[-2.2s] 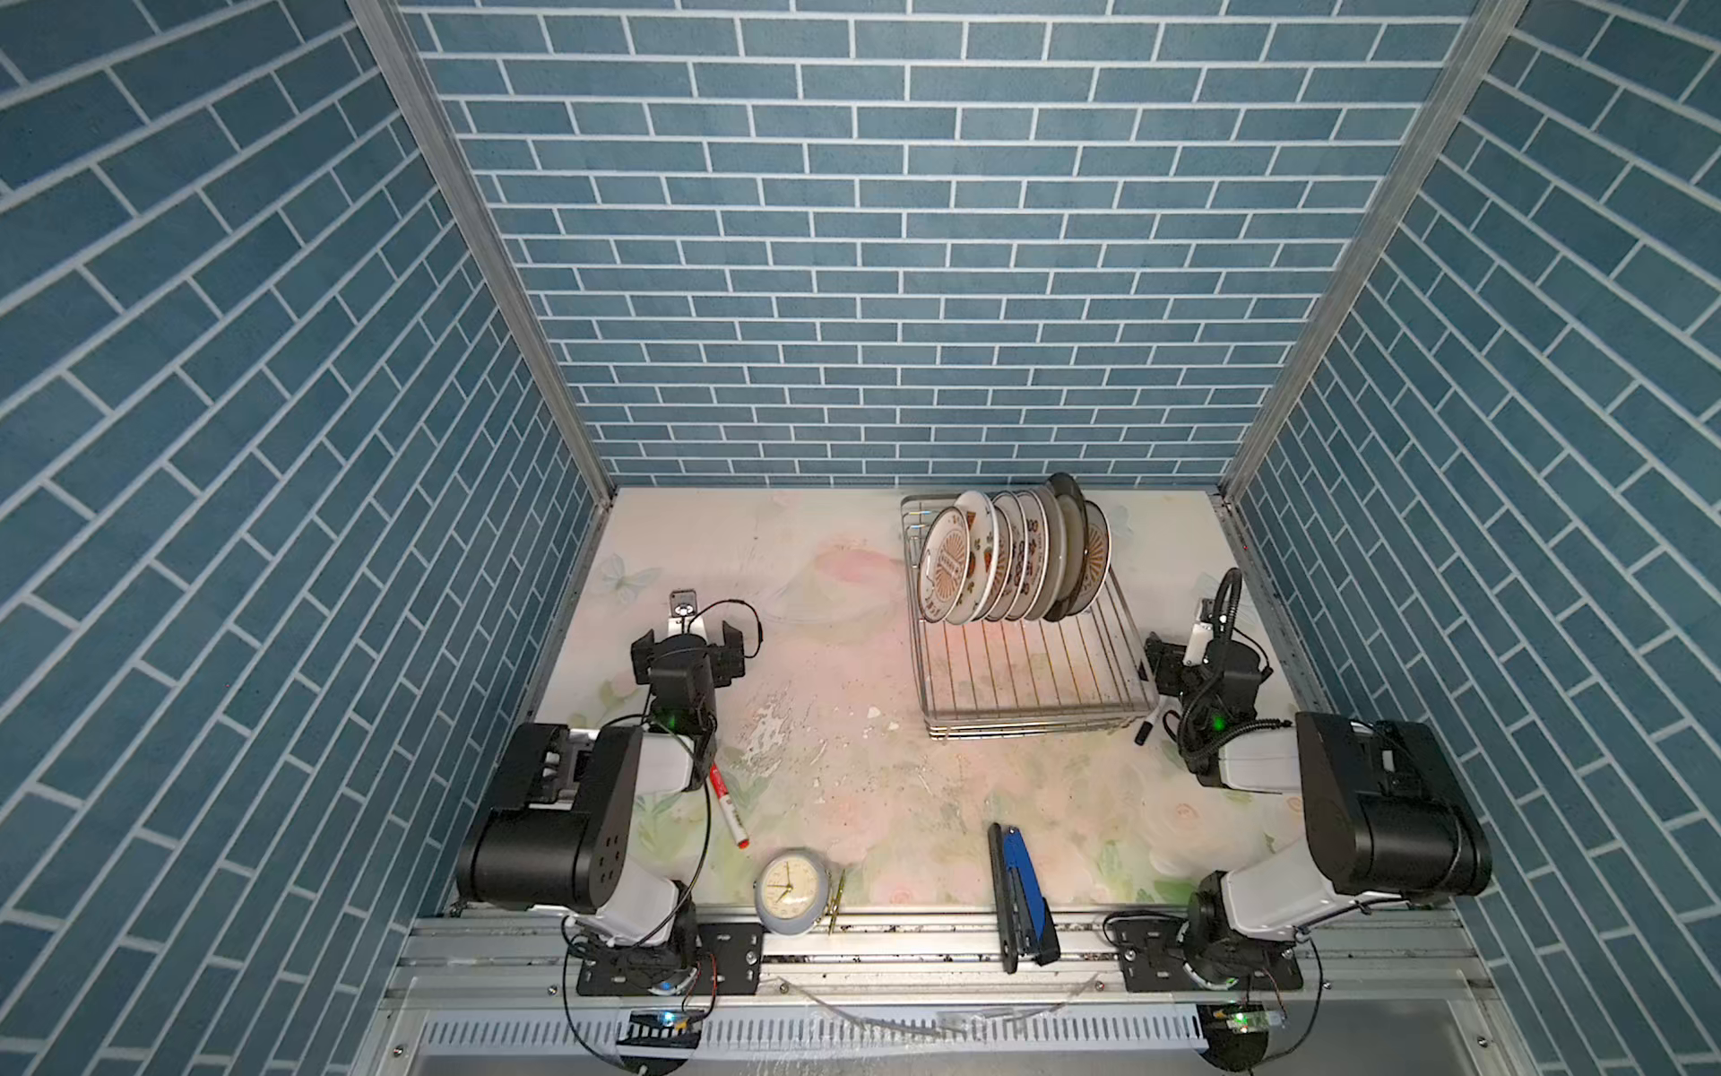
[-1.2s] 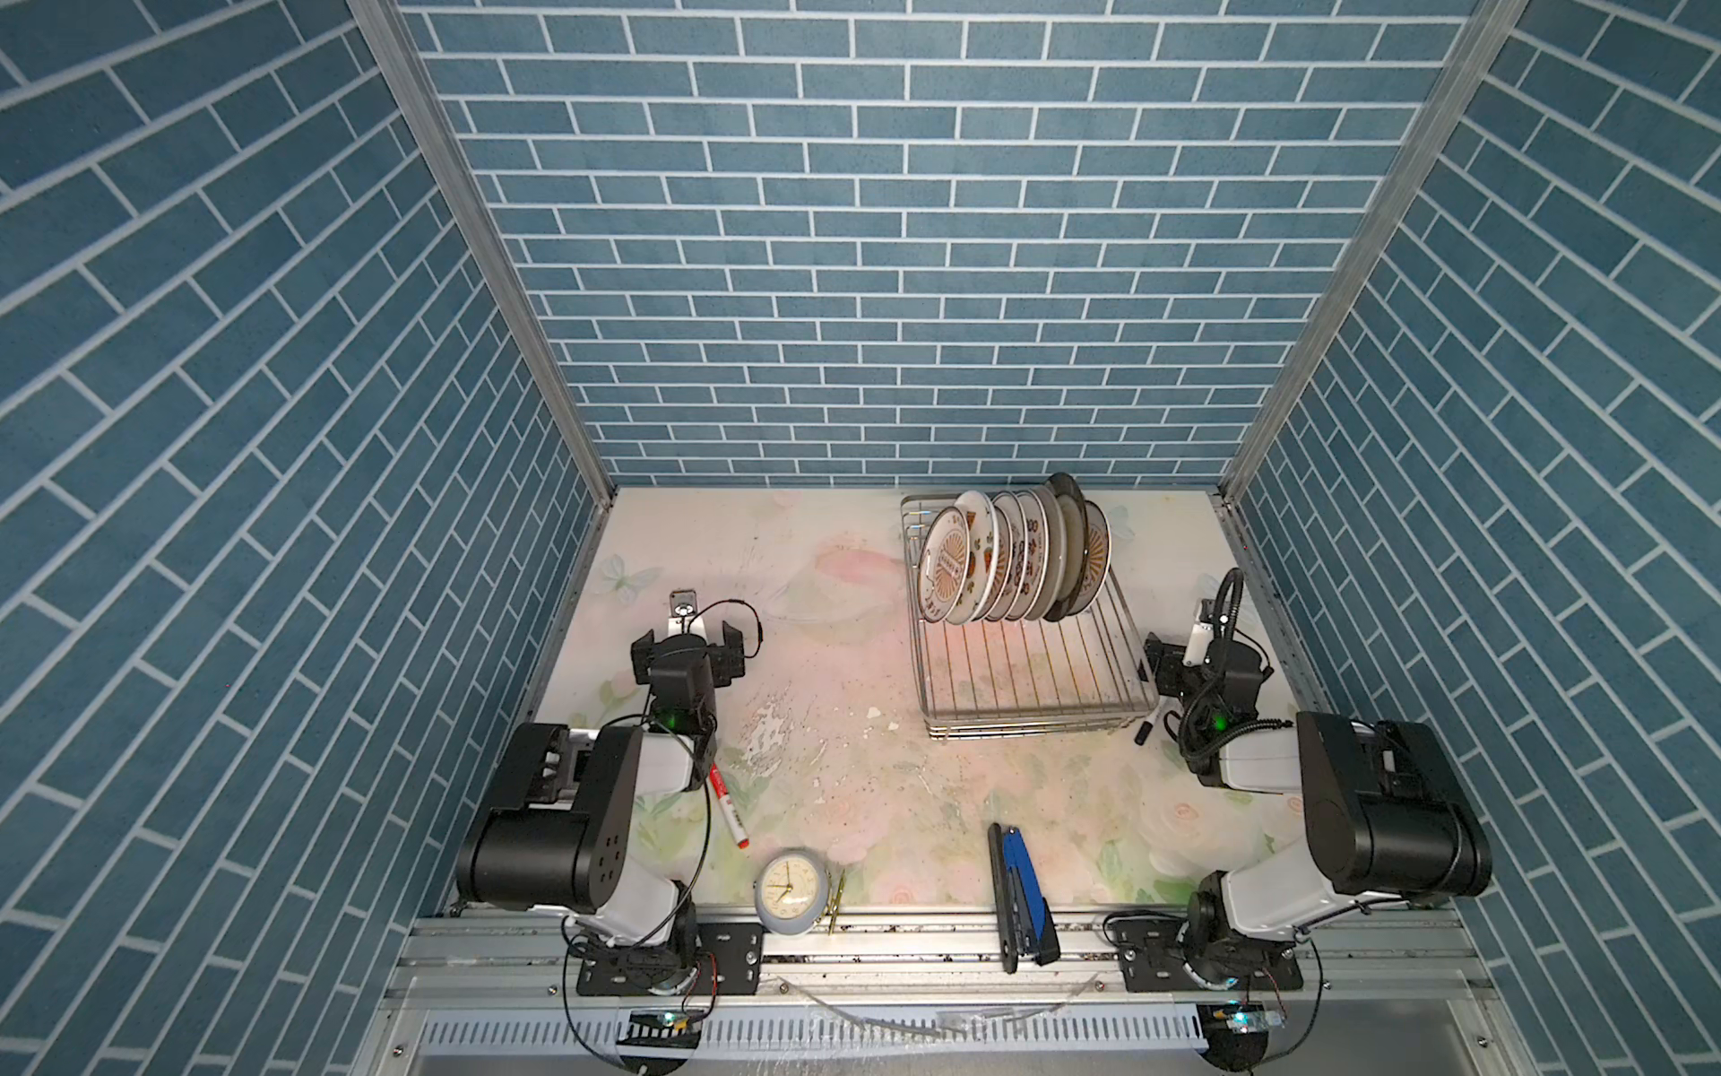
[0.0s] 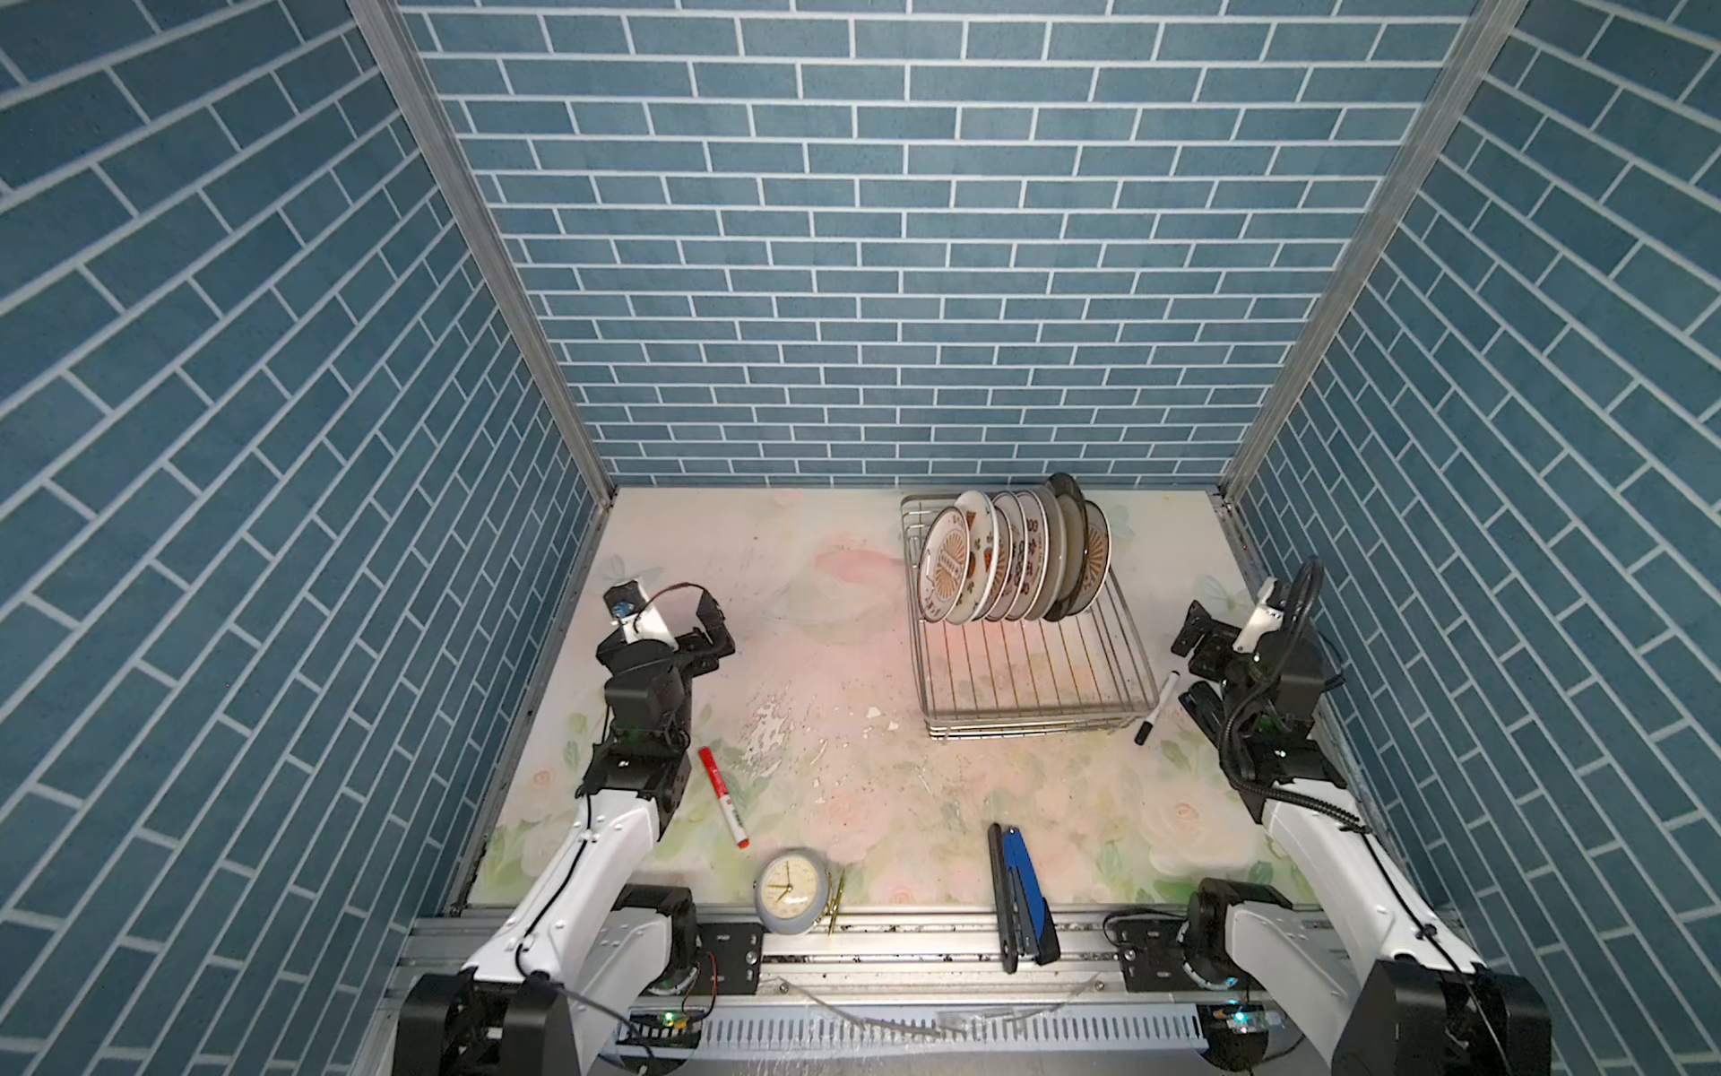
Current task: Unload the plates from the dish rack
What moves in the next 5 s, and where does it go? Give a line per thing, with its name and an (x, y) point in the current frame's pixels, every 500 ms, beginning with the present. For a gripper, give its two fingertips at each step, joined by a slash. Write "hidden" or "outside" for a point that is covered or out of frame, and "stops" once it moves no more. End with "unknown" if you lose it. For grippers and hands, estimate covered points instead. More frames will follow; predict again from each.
robot's left gripper: (638, 618)/(709, 595) (712, 625)/(753, 603) (827, 569)/(881, 559) (872, 545)/(936, 543) (876, 541)/(942, 542) (853, 537)/(911, 530) (842, 545)/(900, 536) (852, 552)/(909, 544) stops
robot's right gripper: (1196, 605)/(1267, 631) (1182, 606)/(1233, 641) (1154, 565)/(1203, 596) (1094, 522)/(1146, 538) (1045, 512)/(1078, 517) (1012, 530)/(1035, 531) (1017, 529)/(1027, 530) stops

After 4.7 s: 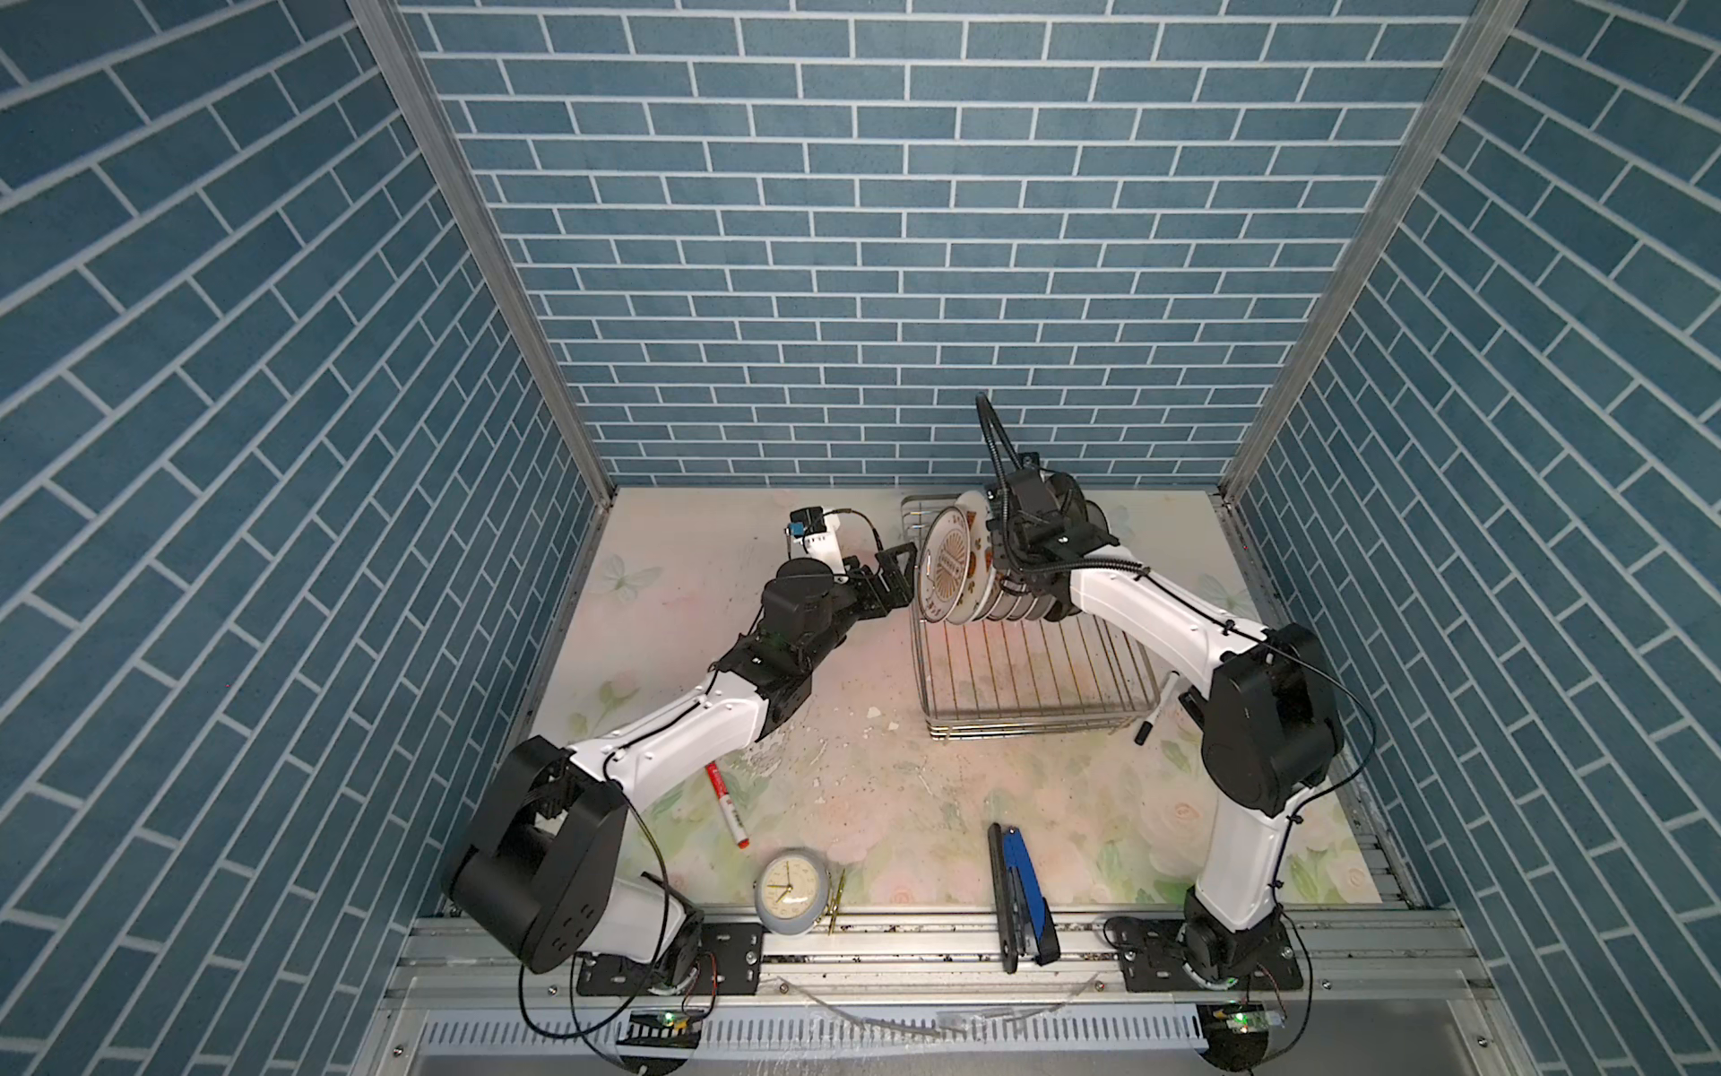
white plate with red characters: (1003, 557) (1003, 545) (1015, 510) (1042, 489) (1080, 494) (1062, 521) (1011, 570) (973, 607) stops
robot's left gripper: (859, 558)/(914, 547) (860, 558)/(915, 548) (859, 558)/(912, 551) (865, 553)/(917, 547) (878, 547)/(928, 550) (879, 556)/(928, 562) (884, 597)/(931, 600) (897, 633)/(923, 634) (900, 654)/(911, 654) (901, 647)/(908, 646) (909, 636)/(911, 636)
robot's right gripper: (1027, 528)/(1033, 528) (1024, 514)/(1030, 512) (1044, 469)/(1051, 468) (1083, 471)/(1090, 471) (1134, 489)/(1142, 489) (1120, 520)/(1125, 521) (1068, 561)/(1070, 562) (1017, 597)/(1020, 597) (1008, 605)/(1011, 605) stops

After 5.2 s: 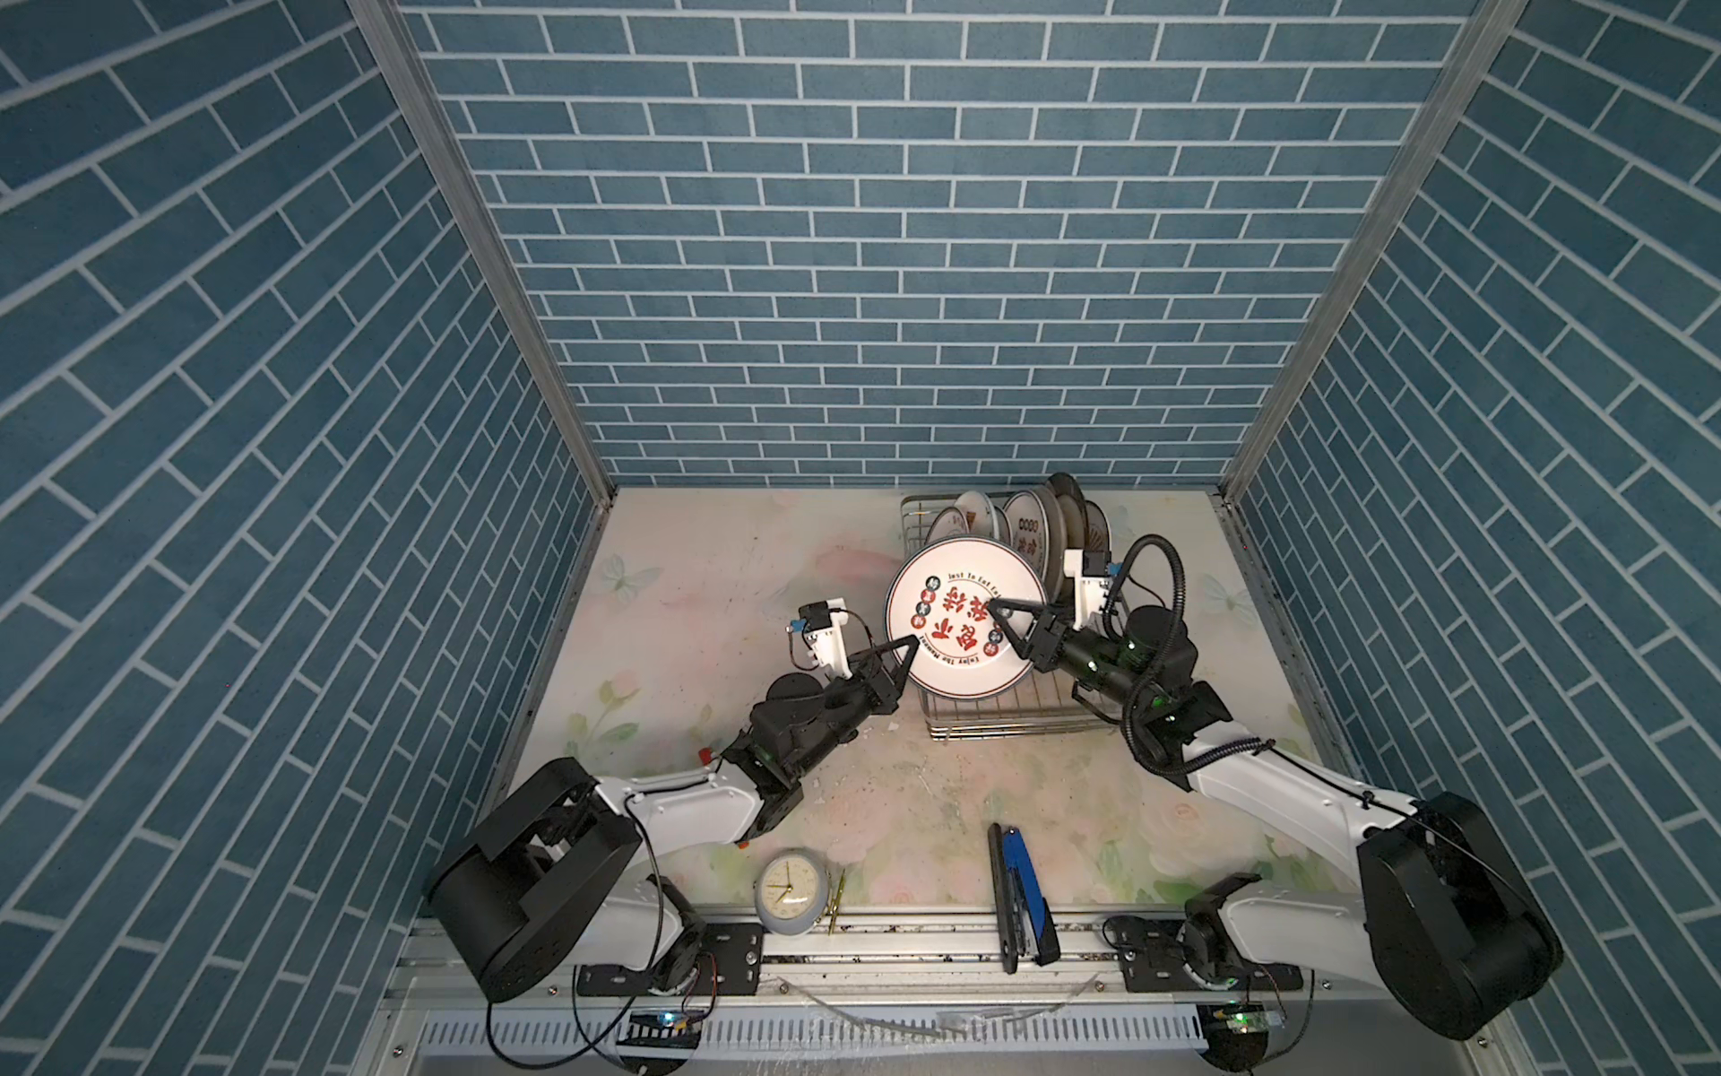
white plate with red characters: (968, 619) (939, 609) (873, 577) (792, 567) (742, 587) (713, 604) (701, 597) stops
robot's left gripper: (915, 641)/(918, 640) (890, 635)/(892, 634) (827, 610)/(828, 608) (760, 606)/(761, 603) (720, 626)/(721, 622) (701, 647)/(702, 643) (691, 643)/(690, 637) (683, 640)/(682, 627) (673, 649)/(667, 599) (656, 692)/(657, 630) (665, 660)/(691, 600)
robot's right gripper: (990, 603)/(1004, 603) (980, 606)/(1009, 605) (970, 614)/(1006, 611) (907, 627)/(952, 606) (843, 646)/(893, 616) (817, 660)/(867, 627) (816, 656)/(866, 623) (814, 655)/(863, 622) (815, 656)/(865, 624) (826, 655)/(877, 619) (884, 636)/(946, 604)

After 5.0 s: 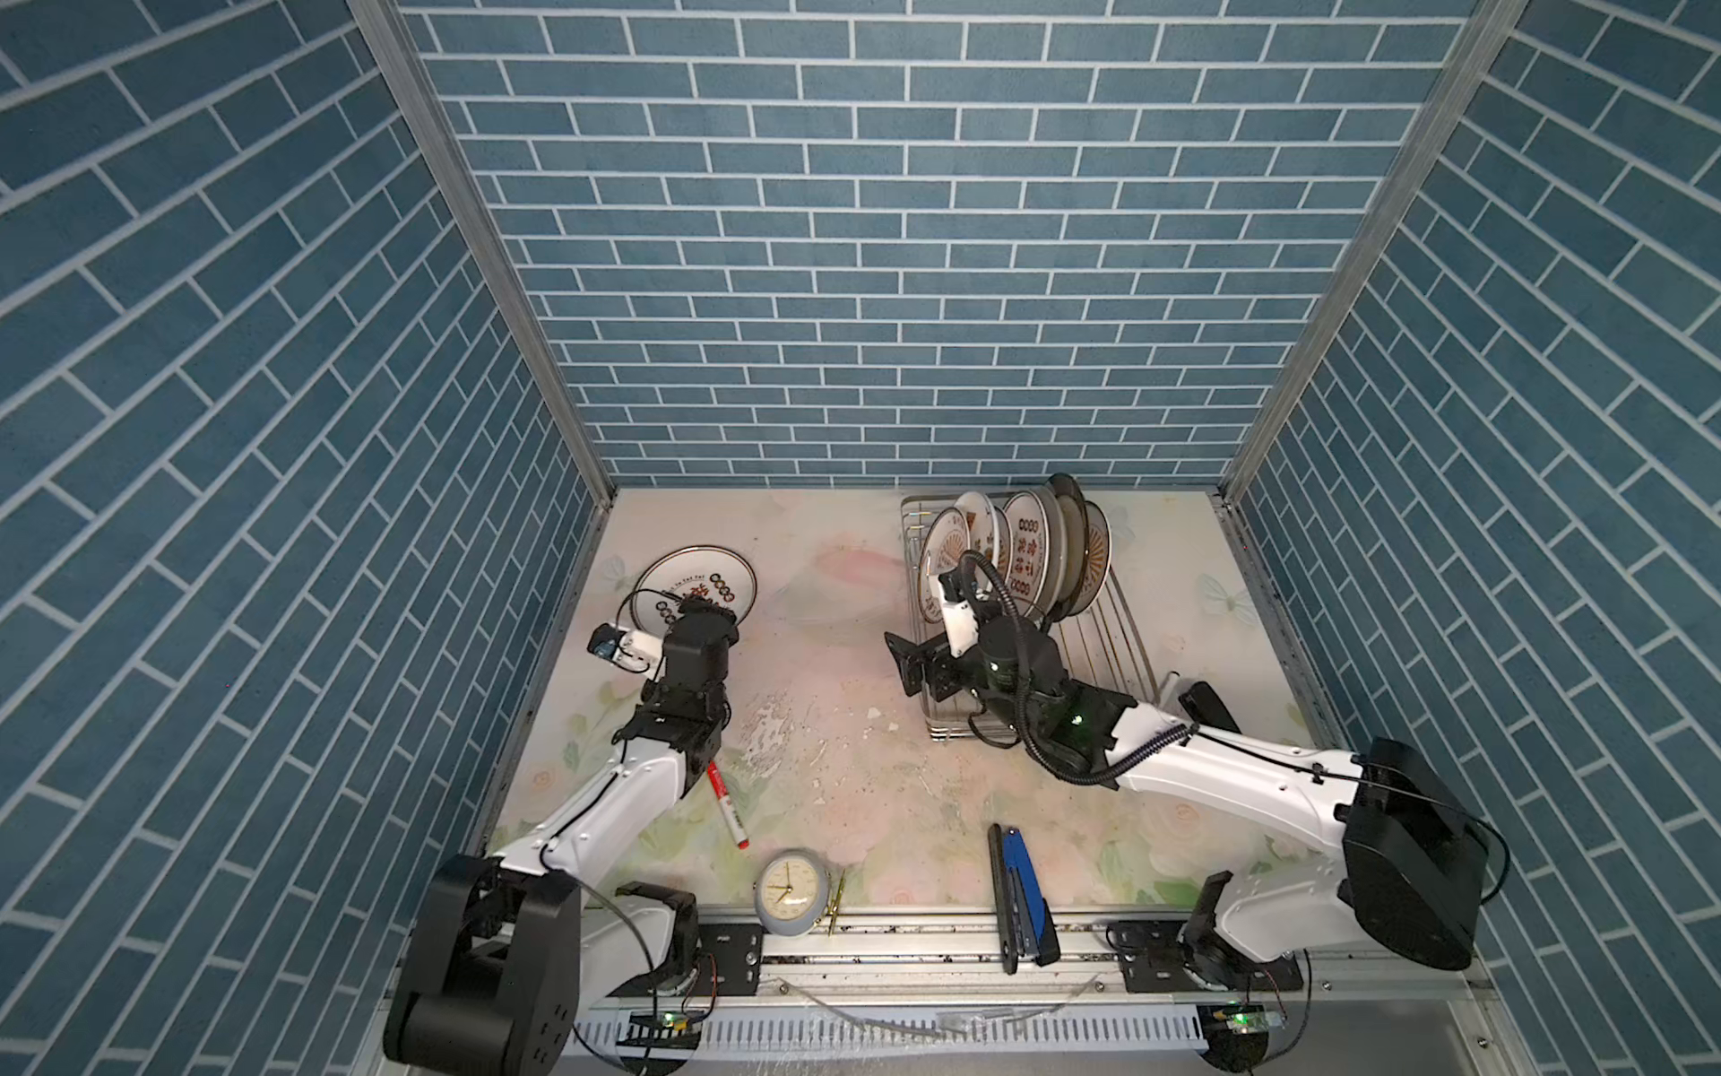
robot's left gripper: (669, 655)/(698, 596) (783, 614)/(836, 588) (891, 618)/(948, 625) (903, 626)/(956, 640) (903, 627)/(956, 640) (906, 629)/(959, 640) (908, 626)/(963, 638) (894, 623)/(951, 632) stops
robot's right gripper: (889, 636)/(951, 604) (959, 618)/(1028, 600) (1001, 579)/(1065, 572) (1017, 545)/(1056, 543) (1034, 528)/(1053, 528) stops

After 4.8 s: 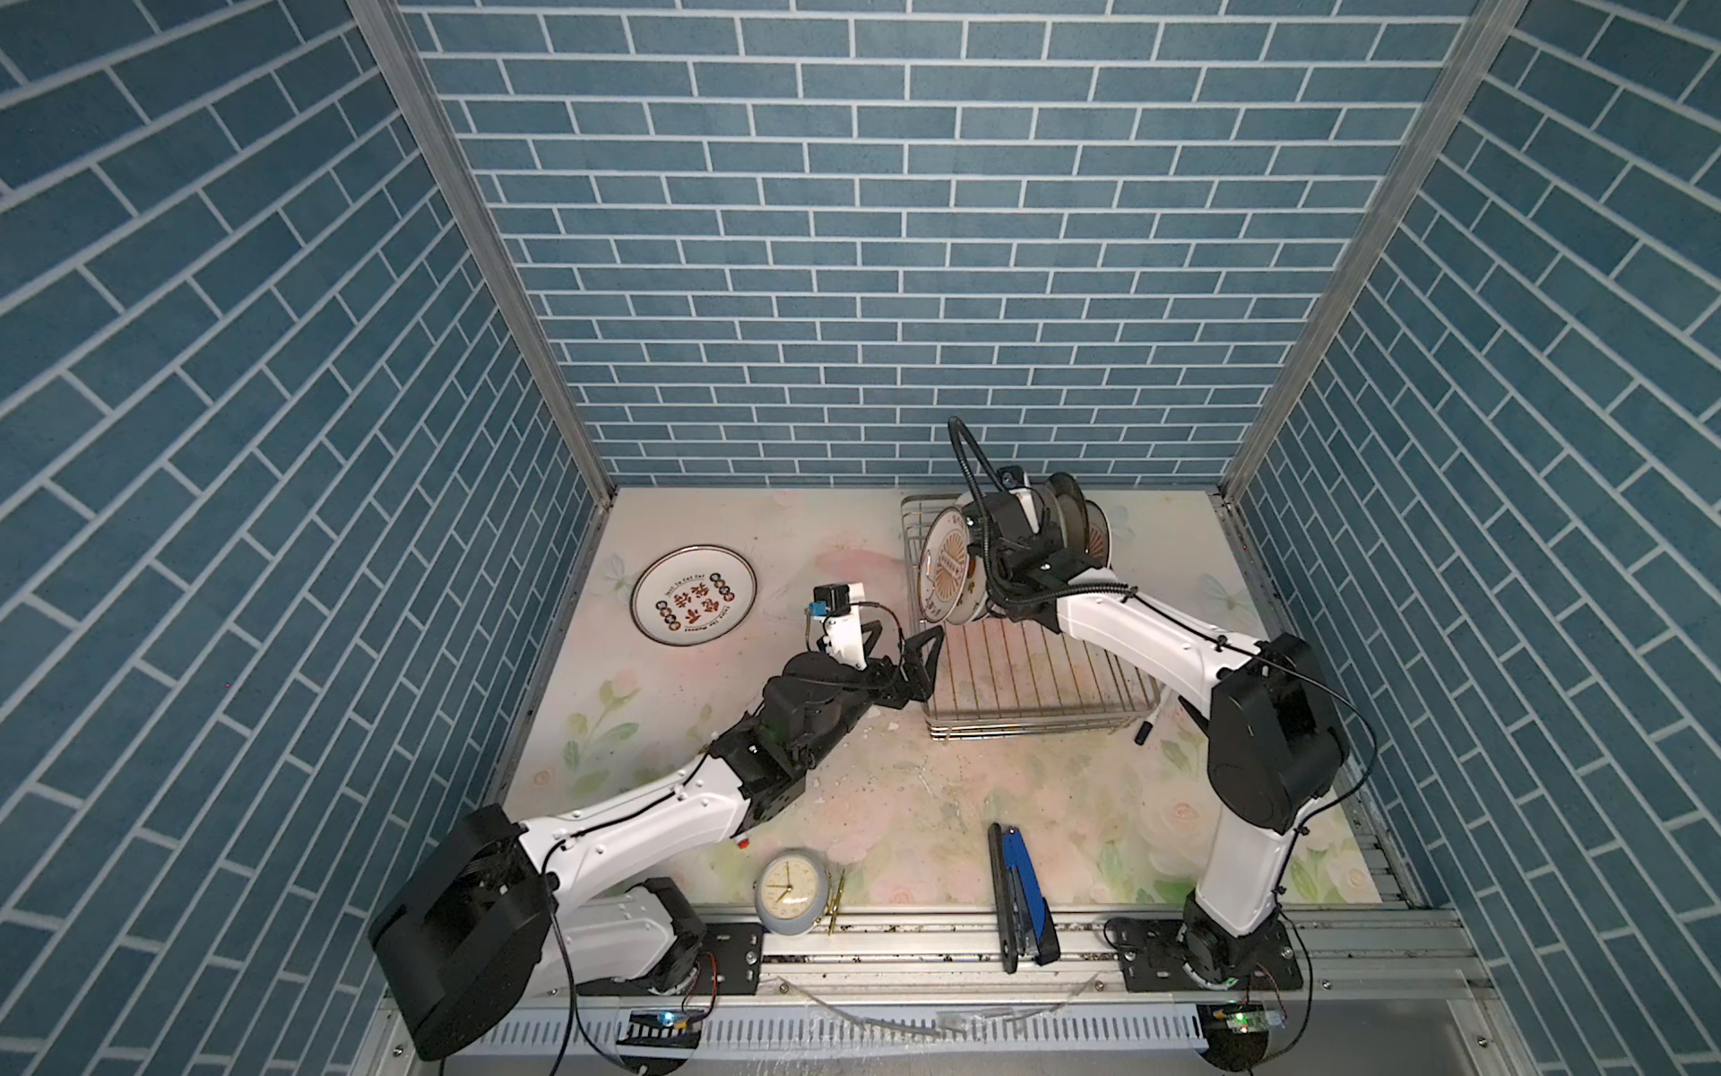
white plate with red characters: (1019, 554) (1017, 539) (1030, 546) (1054, 560) (1043, 586) (1030, 594) (1011, 608) (1000, 615) stops
robot's left gripper: (883, 625)/(942, 632) (879, 627)/(937, 633) (878, 628)/(935, 633) (878, 633)/(932, 643) (903, 636)/(950, 657) (904, 632)/(943, 654) (920, 639)/(955, 660) (935, 636)/(955, 650) (938, 638)/(944, 641) stops
robot's right gripper: (1030, 533)/(1036, 532) (1040, 513)/(1047, 512) (1059, 518)/(1066, 517) (1090, 543)/(1098, 543) (1090, 573)/(1097, 572) (1080, 580)/(1085, 579) (1060, 587)/(1063, 586) (1051, 596)/(1054, 595) stops

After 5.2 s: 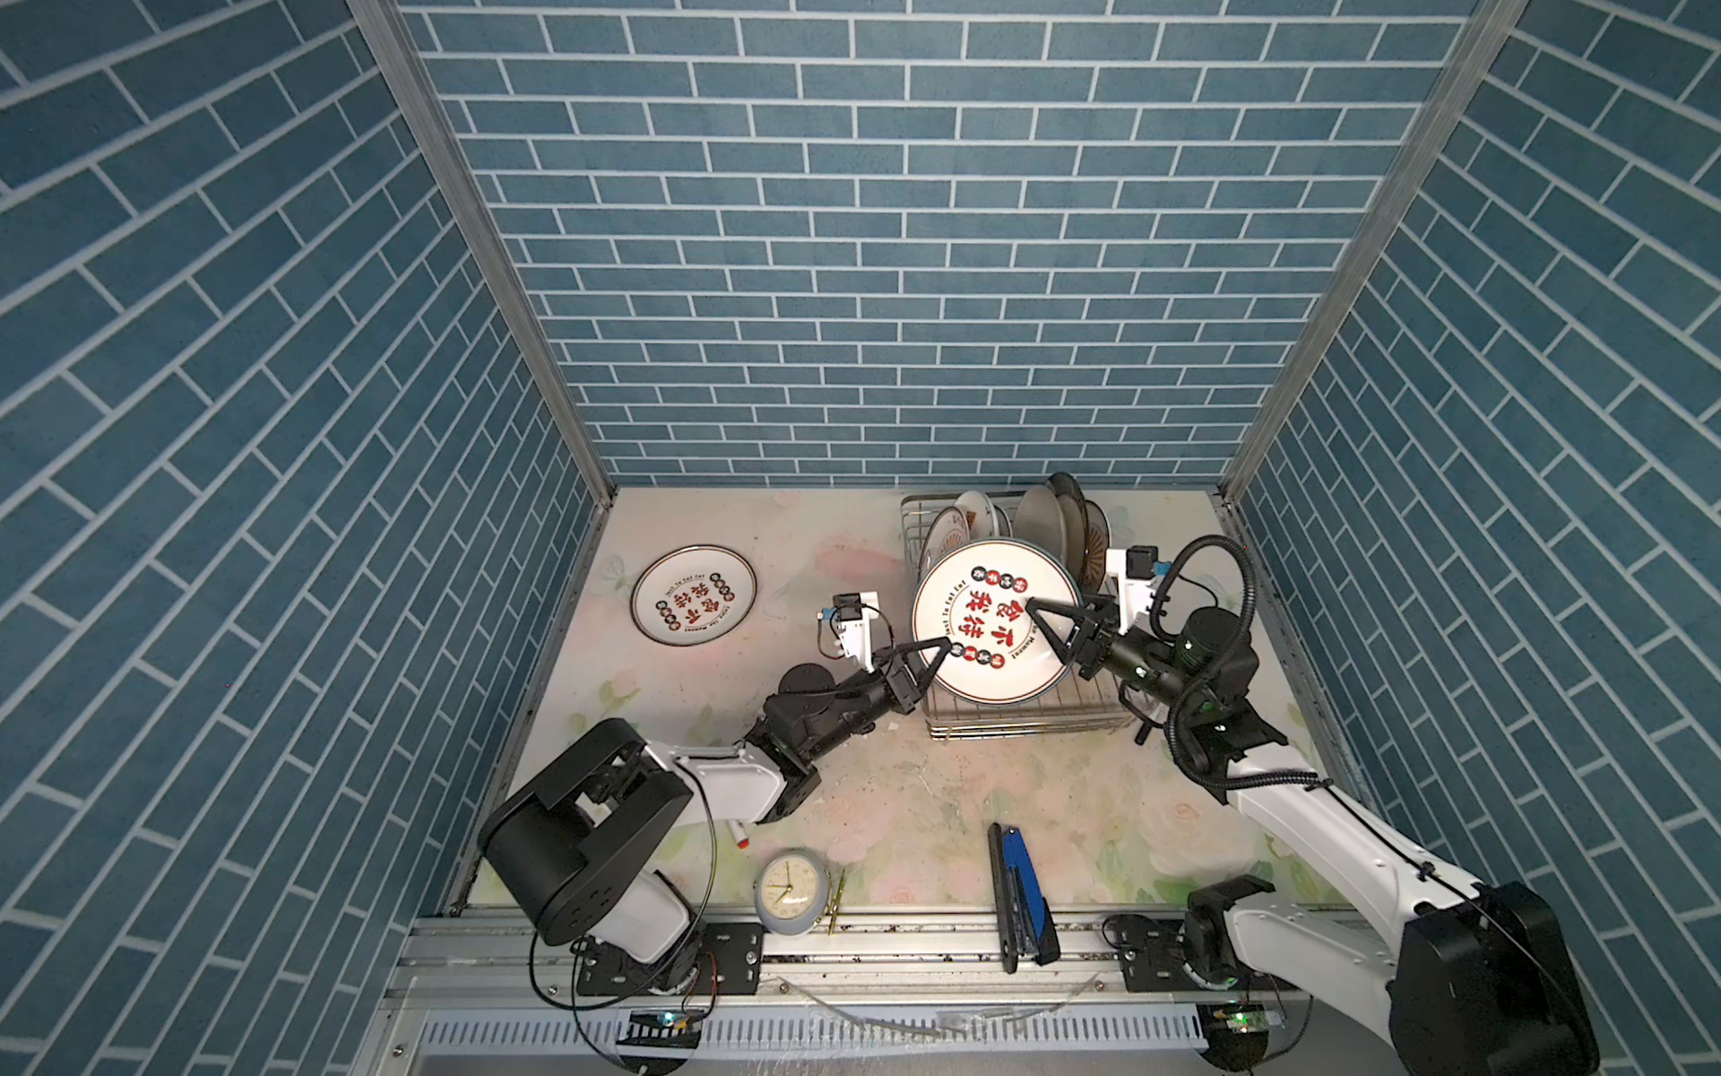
white plate with red characters: (998, 621) (981, 617) (964, 609) (899, 592) (833, 574) (772, 577) (711, 585) (691, 583) stops
robot's left gripper: (946, 642)/(949, 642) (939, 644)/(941, 644) (918, 634)/(920, 633) (875, 624)/(877, 623) (799, 609)/(801, 608) (745, 616)/(747, 613) (691, 633)/(692, 629) stops
robot's right gripper: (1030, 603)/(1046, 594) (1017, 614)/(1048, 596) (1028, 602)/(1065, 592) (1006, 610)/(1045, 596) (935, 629)/(980, 601) (873, 645)/(920, 613) (836, 631)/(884, 598) (805, 616)/(853, 581) (787, 633)/(834, 596) stops

